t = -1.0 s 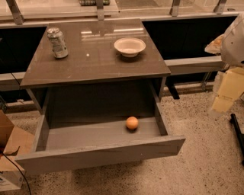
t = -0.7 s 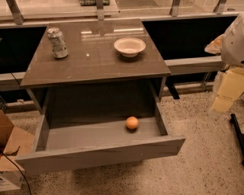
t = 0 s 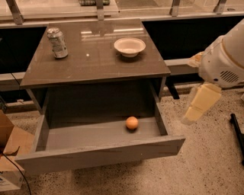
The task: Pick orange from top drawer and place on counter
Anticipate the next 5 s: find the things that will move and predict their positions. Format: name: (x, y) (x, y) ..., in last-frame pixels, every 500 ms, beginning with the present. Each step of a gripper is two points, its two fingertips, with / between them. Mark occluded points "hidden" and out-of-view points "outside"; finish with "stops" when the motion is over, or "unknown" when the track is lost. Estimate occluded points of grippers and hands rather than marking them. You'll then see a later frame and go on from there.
orange: (132, 123) (132, 123) (132, 123) (132, 123) (132, 123) (132, 123) (132, 123) (132, 123) (132, 123) (133, 123) (133, 111)
robot gripper: (185, 122)/(188, 62) (175, 122)/(182, 66) (165, 123)/(176, 70) (150, 125)/(165, 77) (133, 129)/(148, 87) (123, 130)/(137, 94) (118, 131)/(133, 101) (119, 133)/(134, 105) (122, 134)/(135, 110) (127, 130)/(133, 116) (129, 117)/(133, 106)

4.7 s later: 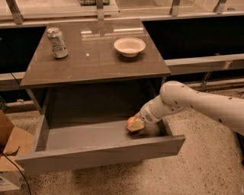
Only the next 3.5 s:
orange: (133, 123) (133, 105) (134, 87) (131, 68) (122, 45) (109, 48) (103, 55) (101, 60)
robot gripper: (129, 128)/(133, 118) (129, 111)/(133, 100) (130, 94)/(134, 82) (127, 76)/(131, 62) (118, 54)/(123, 39) (105, 56)/(110, 43) (100, 62)/(104, 50) (97, 67)/(102, 55)

